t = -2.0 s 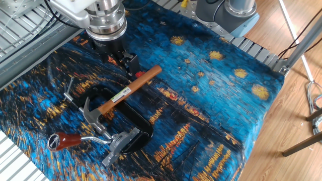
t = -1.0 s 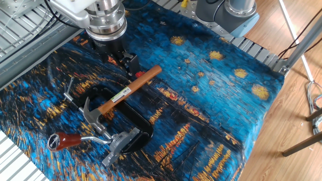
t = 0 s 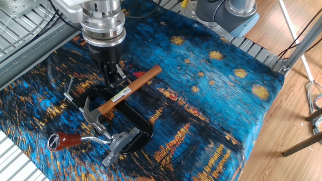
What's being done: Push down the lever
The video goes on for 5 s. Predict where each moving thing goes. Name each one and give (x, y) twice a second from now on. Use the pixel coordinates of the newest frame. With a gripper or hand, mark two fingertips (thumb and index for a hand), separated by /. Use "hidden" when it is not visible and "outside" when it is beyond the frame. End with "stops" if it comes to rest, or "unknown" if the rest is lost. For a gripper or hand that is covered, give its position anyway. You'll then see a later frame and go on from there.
black two-finger gripper: (107, 88)/(112, 90) (101, 87)/(105, 89) (99, 87)/(103, 89) (99, 89)/(102, 91) (97, 94)/(100, 96) (91, 105)/(96, 108) (86, 112)/(93, 116) (81, 118)/(90, 123) (78, 120)/(89, 127) (78, 122)/(90, 130) (82, 123)/(93, 131)

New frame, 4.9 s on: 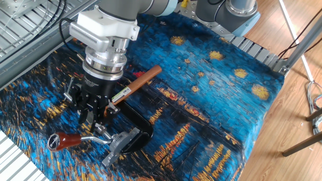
black two-finger gripper: (80, 123)/(92, 132) (88, 122)/(99, 130) (89, 126)/(100, 134) (82, 132)/(93, 140) (81, 134)/(91, 141) (80, 136)/(89, 143) (81, 136)/(88, 143) (82, 137)/(88, 144) (82, 135)/(89, 142) (84, 137)/(91, 144) (81, 139)/(89, 146)

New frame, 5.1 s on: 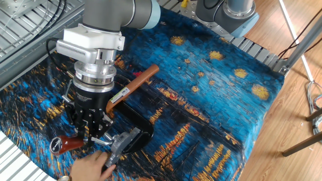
black two-finger gripper: (80, 139)/(89, 146) (80, 139)/(87, 147) (80, 139)/(86, 147) (80, 139)/(85, 146) (82, 137)/(87, 144) (86, 133)/(90, 139) (93, 128)/(97, 134) (105, 122)/(110, 127) (95, 127)/(103, 134) (85, 133)/(93, 140) (81, 134)/(90, 142)

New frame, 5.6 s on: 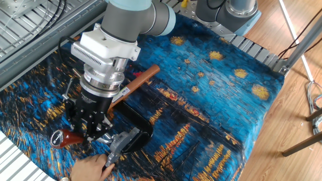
gear lever with red-brown knob and grey base: (95, 142) (97, 140) (99, 137) (100, 135) stops
black two-finger gripper: (76, 135)/(86, 144) (82, 132)/(89, 140) (88, 129)/(93, 136) (90, 127)/(94, 134) (91, 127)/(95, 133) (91, 120)/(100, 129) (91, 109)/(108, 123) (104, 110)/(111, 116) (109, 111)/(113, 114) (114, 112)/(117, 114) (113, 106)/(116, 108)
human hand: (114, 164)/(106, 156) (114, 163)/(106, 156) (114, 162)/(107, 155) (114, 161)/(107, 155) (115, 161)/(107, 154) (115, 162)/(106, 155) (115, 164)/(105, 155) (98, 177)/(90, 171) outside outside outside

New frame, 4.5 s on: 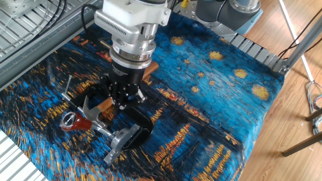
black two-finger gripper: (114, 112)/(117, 114) (113, 106)/(116, 108) (107, 104)/(110, 106) (101, 102)/(105, 104) (91, 98)/(95, 100) (77, 104)/(81, 106) (66, 116)/(70, 118) (68, 119)/(72, 121) (72, 117)/(76, 119) (60, 130)/(64, 132) (53, 138)/(57, 140)

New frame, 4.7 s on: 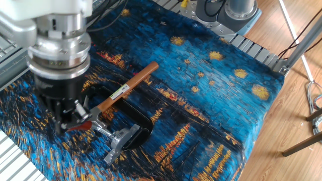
gear lever with red-brown knob and grey base: (100, 134) (100, 134) (100, 134) (100, 134) (100, 134) (100, 134) (105, 131) (110, 129) stops
black two-finger gripper: (57, 133)/(61, 135) (50, 142)/(54, 144) (45, 146)/(49, 148) (44, 143)/(48, 145) (50, 142)/(54, 144) (52, 136)/(57, 140) (59, 133)/(64, 138) (65, 132)/(70, 137) (64, 131)/(69, 136) stops
human hand: outside outside outside outside outside outside outside (105, 172)/(97, 164) (112, 166)/(102, 159) (119, 159)/(107, 154) (124, 154)/(112, 150)

